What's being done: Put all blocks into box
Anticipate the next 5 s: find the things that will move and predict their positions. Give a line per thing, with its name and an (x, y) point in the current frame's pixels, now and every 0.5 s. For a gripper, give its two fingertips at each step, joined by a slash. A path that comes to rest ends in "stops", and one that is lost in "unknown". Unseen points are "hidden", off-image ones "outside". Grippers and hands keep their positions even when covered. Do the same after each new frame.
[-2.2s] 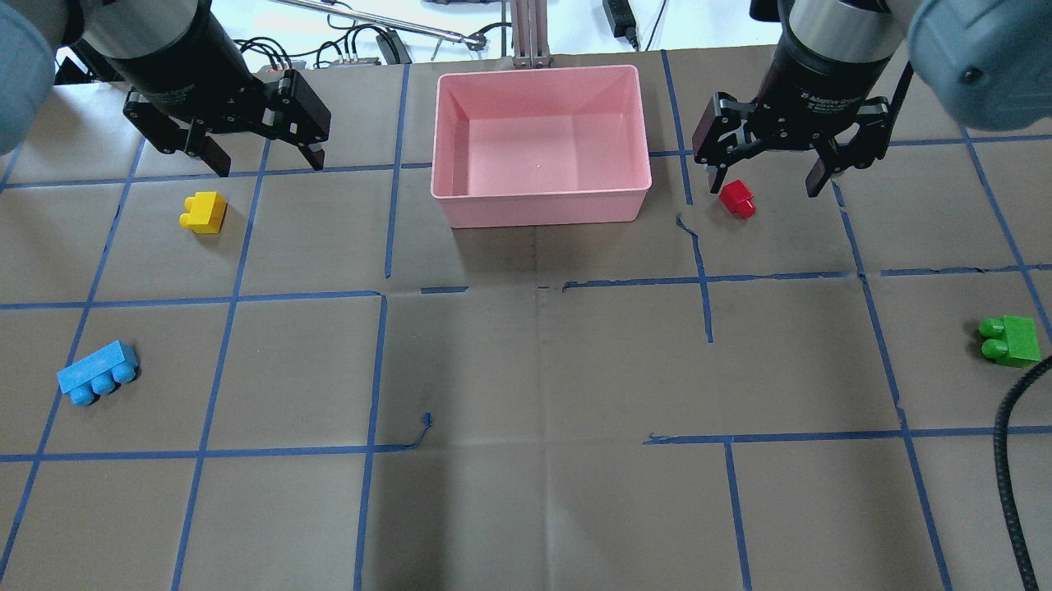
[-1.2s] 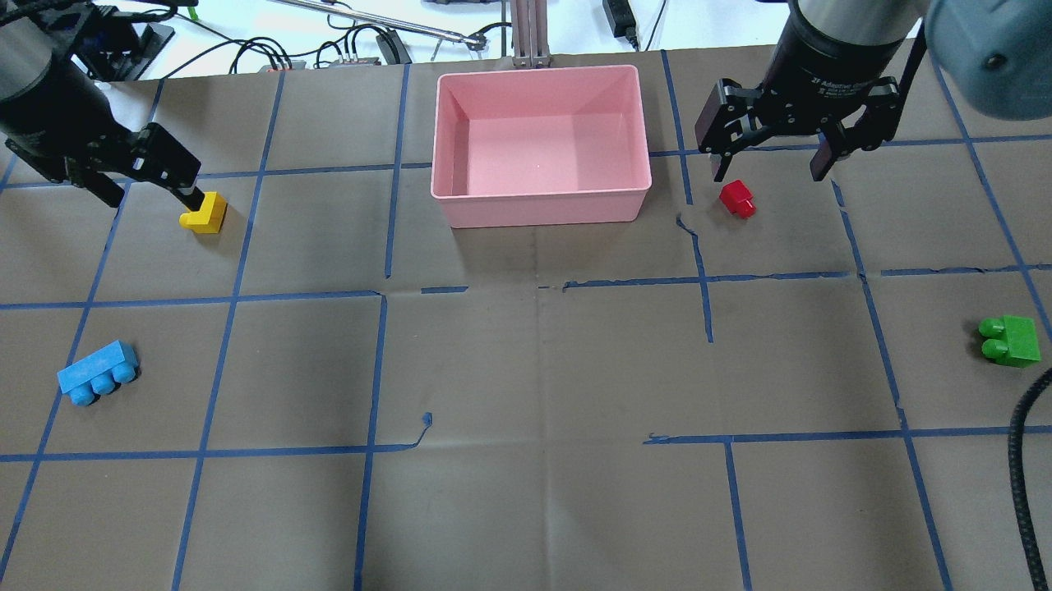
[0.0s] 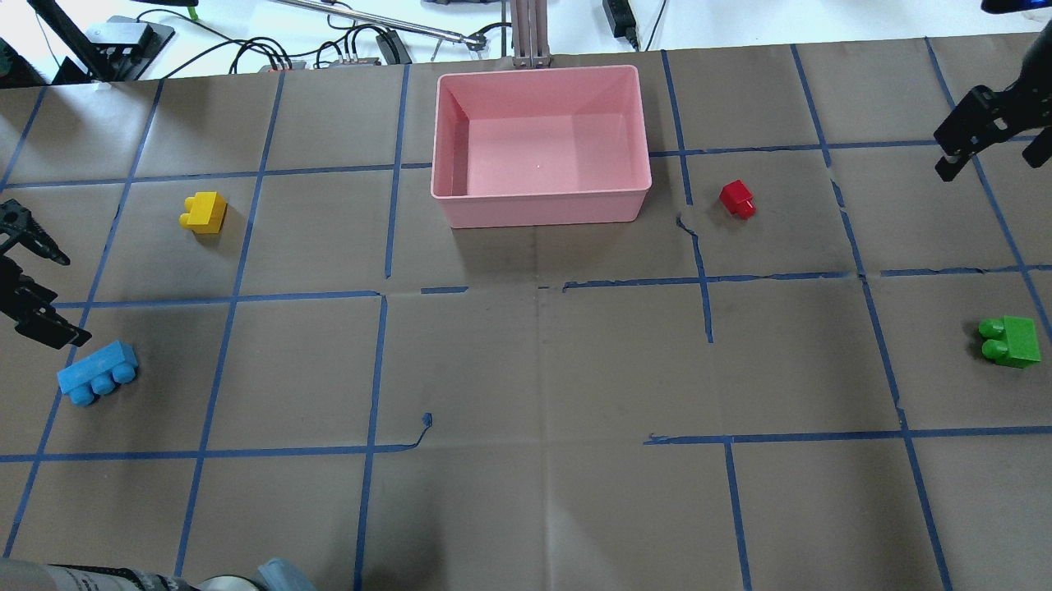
blue block: (97, 373) (97, 373) (97, 373) (97, 373) (97, 373) (97, 373) (95, 356) (128, 296) (212, 211) (324, 151) (452, 138)
green block: (1009, 340) (1009, 340) (1009, 340) (1009, 340) (1009, 340) (1011, 341) (1036, 337) (1044, 263) (1005, 176) (895, 120) (767, 108)
robot's left gripper: (54, 302)/(86, 339) (73, 335)/(99, 374) (86, 349)/(109, 389) (94, 356)/(115, 397) (101, 362)/(120, 399) (107, 369)/(118, 388) (114, 367)/(117, 370) (142, 311)/(146, 313) (232, 214)/(238, 215) (370, 134)/(375, 135) (470, 104)/(481, 103)
robot's right gripper: (944, 176)/(1024, 165) (1041, 213)/outside (1043, 264)/outside (987, 315)/outside (975, 335)/(1041, 343) (996, 346)/(1045, 350) (1013, 336)/outside (1029, 265)/outside (984, 173)/(1033, 172) (831, 119)/(878, 119) (710, 114)/(755, 118)

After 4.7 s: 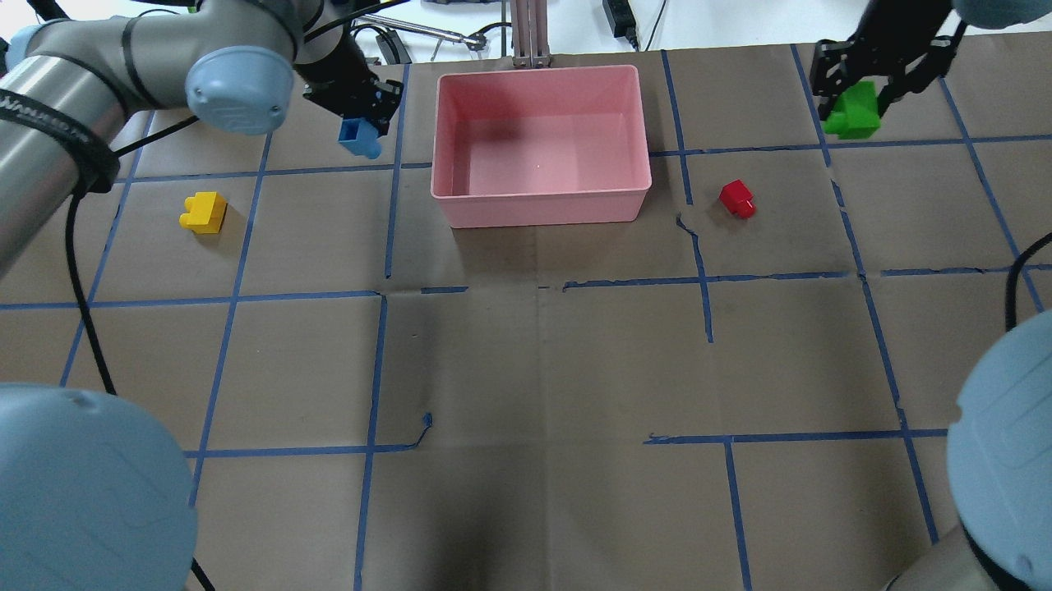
blue block: (362, 131) (496, 141) stops
green block: (851, 110) (725, 107) (659, 119) (608, 130) (589, 142) (569, 154) stops
yellow block: (204, 212) (204, 212) (204, 212) (204, 212) (204, 212) (204, 212) (204, 212) (203, 214) (220, 197) (247, 171) (274, 144)
robot's left gripper: (414, 114)/(419, 114) (475, 103)/(497, 102) (421, 94)/(478, 90) (273, 117)/(330, 114) (163, 163)/(220, 161) (145, 181)/(198, 186) (164, 197)/(211, 204) (178, 211)/(222, 219) (186, 216)/(221, 221) (209, 181)/(240, 183) (340, 128)/(373, 125)
robot's right gripper: (778, 115)/(825, 116) (699, 113)/(744, 117) (654, 116)/(697, 121) (577, 135)/(616, 142) (560, 128)/(617, 138) (594, 115)/(658, 119) (682, 113)/(746, 107) (736, 135)/(794, 124) (735, 183)/(782, 165) (724, 217)/(764, 193) (719, 221)/(758, 198)

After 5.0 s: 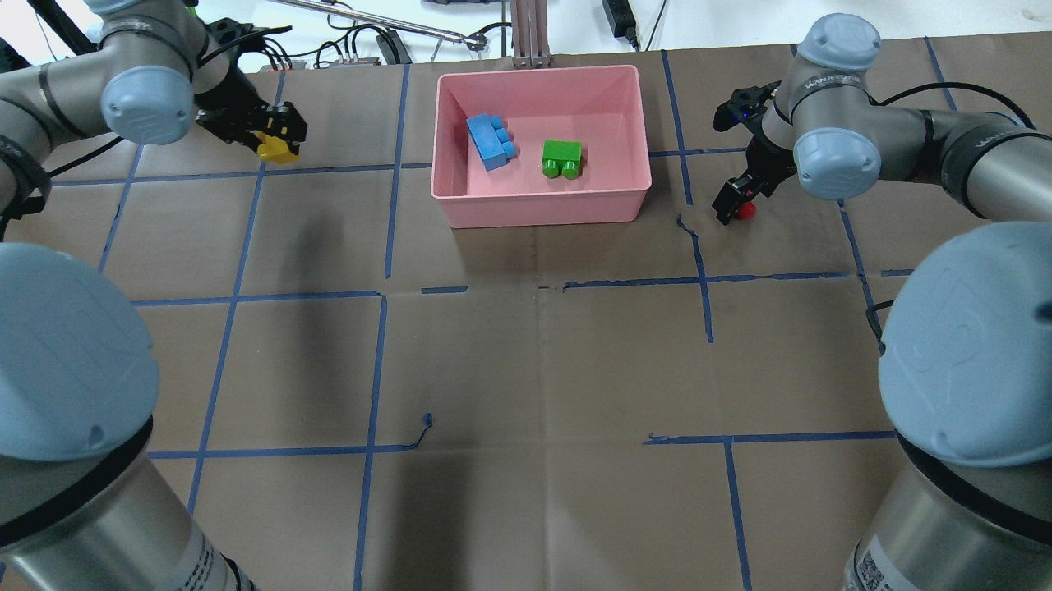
yellow block: (274, 144) (462, 138) (478, 176) (483, 189) stops
red block: (738, 199) (740, 200) (751, 169) (759, 105) (681, 82) (619, 100) (585, 123) (582, 127) (593, 122) (597, 101) (600, 80)
robot's left gripper: (340, 128)/(373, 125) (451, 134)/(465, 133) (442, 134)/(477, 133) (364, 150)/(432, 151) (286, 177)/(365, 178) (258, 203)/(341, 203) (247, 207)/(333, 207) stops
robot's right gripper: (719, 221)/(758, 198) (723, 210)/(753, 194) (734, 182)/(751, 173) (748, 106)/(767, 99) (665, 82)/(688, 79) (582, 123)/(604, 122) (566, 140)/(611, 138) (568, 132)/(625, 130) (581, 129)/(638, 119) (585, 117)/(638, 98) (587, 85)/(645, 79)

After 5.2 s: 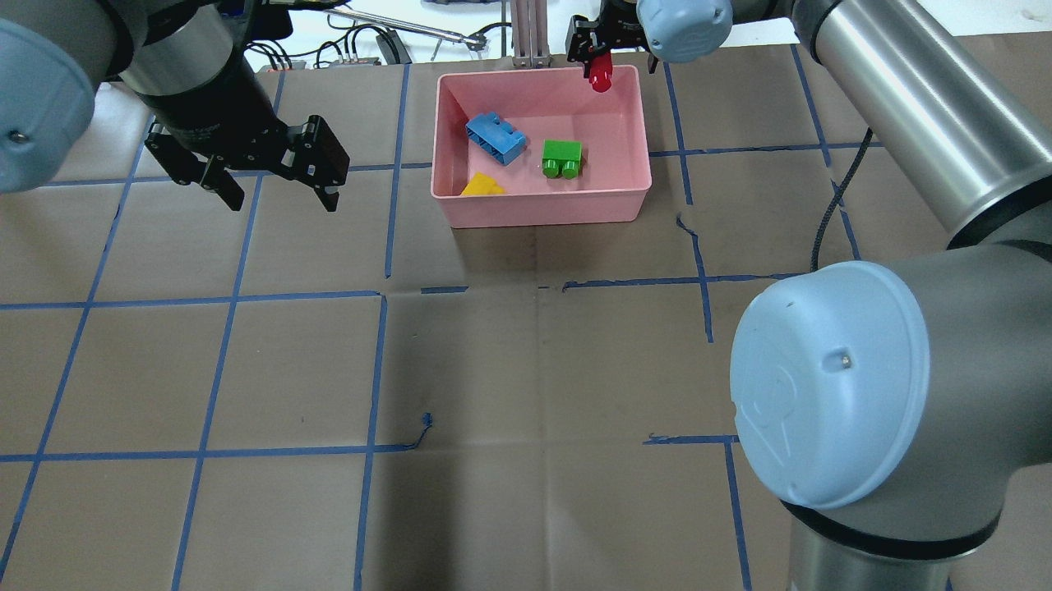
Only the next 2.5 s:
red block: (600, 71) (598, 107) (603, 152) stops
robot's right gripper: (587, 75)/(647, 71) (577, 75)/(637, 85) (572, 89)/(630, 105) (624, 83)/(692, 92) (698, 126)/(780, 124) (716, 174)/(805, 170)

